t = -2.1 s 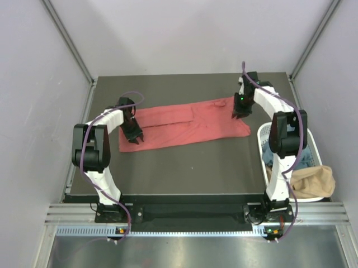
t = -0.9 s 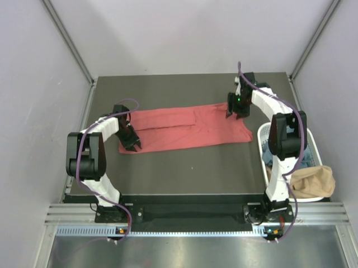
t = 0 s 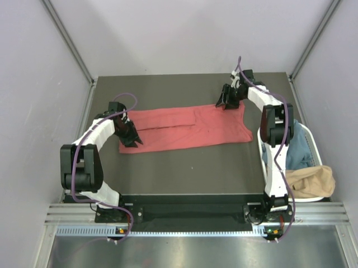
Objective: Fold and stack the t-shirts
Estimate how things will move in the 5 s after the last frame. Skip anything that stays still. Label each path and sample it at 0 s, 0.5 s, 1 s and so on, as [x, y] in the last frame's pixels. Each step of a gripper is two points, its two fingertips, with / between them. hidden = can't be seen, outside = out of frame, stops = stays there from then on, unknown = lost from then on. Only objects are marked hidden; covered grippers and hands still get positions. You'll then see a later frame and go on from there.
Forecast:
robot's left gripper: [138, 146]/[142, 144] [138, 146]/[142, 144] [138, 146]/[142, 144] [140, 145]/[144, 143] [159, 133]/[164, 130] [181, 130]/[188, 128] [196, 119]/[203, 119] [201, 121]/[207, 123] [199, 124]/[205, 127] [201, 125]/[207, 127] [202, 125]/[208, 127]
robot's right gripper: [217, 106]/[223, 108] [220, 105]/[227, 107] [216, 102]/[222, 104] [216, 105]/[217, 105] [221, 113]/[221, 113] [223, 142]/[226, 144] [225, 133]/[231, 136] [226, 136]/[233, 138] [225, 137]/[232, 139] stops

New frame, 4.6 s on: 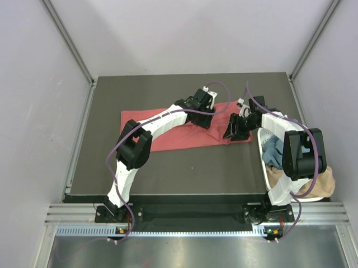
robot's left gripper: [202, 124]/[209, 127] [202, 125]/[208, 127] [202, 125]/[208, 127] [201, 126]/[207, 129] [202, 129]/[204, 130] [198, 130]/[198, 130] [195, 117]/[195, 117] [195, 114]/[195, 114] [191, 123]/[192, 123] [190, 114]/[196, 114] [195, 114]/[200, 114]
robot's right gripper: [223, 138]/[230, 140] [223, 139]/[230, 140] [222, 140]/[228, 142] [223, 141]/[228, 142] [224, 140]/[228, 141] [228, 133]/[228, 133] [226, 110]/[226, 110] [225, 104]/[225, 104] [224, 102]/[224, 102] [224, 98]/[233, 100] [229, 96]/[238, 98]

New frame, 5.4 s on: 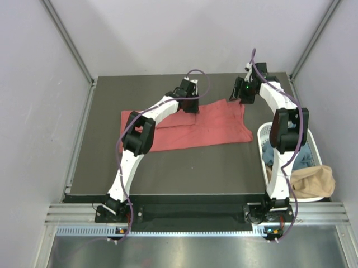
red t-shirt: [186, 127] [186, 127] [186, 127] [186, 127] [187, 126] [187, 126] [188, 119] stops
robot's left gripper: [197, 112]/[198, 112] [193, 110]/[198, 110] [175, 106]/[181, 106] [133, 131]/[139, 130] [131, 133]/[136, 131] [134, 130]/[138, 128] [137, 121]/[147, 117] [129, 130]/[139, 127] [129, 133]/[138, 129] [127, 131]/[135, 128] [124, 130]/[130, 126]
robot's right gripper: [230, 101]/[240, 103] [229, 108]/[238, 112] [230, 119]/[240, 123] [231, 140]/[240, 145] [233, 136]/[242, 142] [242, 132]/[242, 132] [244, 98]/[245, 99] [234, 97]/[244, 101] [177, 142]/[186, 146] [164, 150]/[171, 157] [159, 156]/[165, 164]

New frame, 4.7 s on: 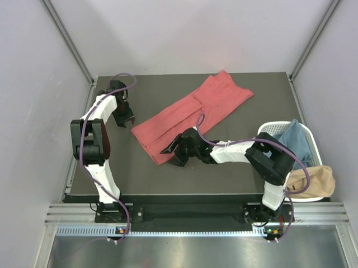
red t-shirt: [189, 117] [189, 117] [193, 121] [199, 128] [204, 132] [205, 133] [205, 133] [205, 133] [205, 133] [207, 127] [209, 120]
robot's left gripper: [126, 127]/[132, 124] [123, 127]/[129, 124] [124, 127]/[130, 123] [139, 135]/[148, 131] [158, 159]/[168, 158] [159, 167]/[167, 165] [158, 172]/[166, 170] [159, 172]/[166, 171] [163, 173]/[164, 173] [162, 171]/[162, 171] [179, 126]/[179, 126]
robot's right gripper: [161, 152]/[168, 160] [157, 155]/[162, 162] [162, 164]/[162, 164] [194, 179]/[194, 179] [211, 188]/[214, 188] [209, 187]/[216, 189] [210, 189]/[218, 192] [209, 188]/[216, 190] [210, 188]/[213, 189] [210, 185]/[210, 185] [219, 149]/[219, 149]

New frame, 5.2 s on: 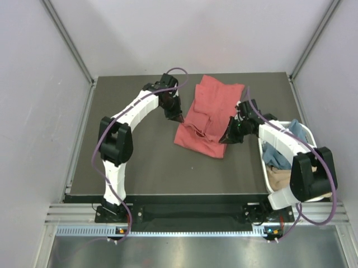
robot's left gripper: [183, 122]/[183, 122] [190, 114]/[190, 114] [192, 113]/[192, 113] [193, 111]/[193, 111] [186, 106]/[196, 101] [168, 118]/[182, 116] [172, 124]/[183, 123] [172, 130]/[182, 129] [176, 132]/[183, 131] [179, 132]/[183, 131] [181, 133]/[181, 133]
robot's right gripper: [221, 142]/[221, 142] [229, 128]/[229, 128] [228, 125]/[228, 125] [229, 125]/[229, 125] [230, 116]/[233, 118] [229, 128]/[240, 133] [217, 151]/[227, 155] [219, 151]/[226, 153] [221, 150]/[225, 152] [220, 150]/[223, 151] [222, 150]/[222, 150]

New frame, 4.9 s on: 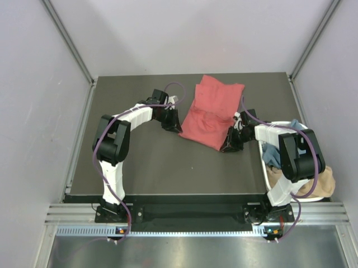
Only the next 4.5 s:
red t-shirt: [213, 113] [211, 118] [207, 131] [205, 137] stops
robot's left gripper: [181, 132]/[182, 132] [178, 141]/[178, 141] [173, 166]/[175, 166] [172, 142]/[181, 143] [176, 138]/[185, 139] [179, 136]/[185, 137] [184, 135]/[184, 135] [178, 133]/[184, 133] [176, 135]/[178, 135] [178, 158]/[180, 157]
robot's right gripper: [221, 150]/[222, 151] [223, 154]/[223, 154] [226, 175]/[227, 175] [226, 147]/[235, 149] [223, 139]/[232, 140] [223, 139]/[229, 140] [228, 137]/[228, 137] [229, 134]/[231, 134] [199, 143]/[203, 144] [192, 144]/[197, 146]

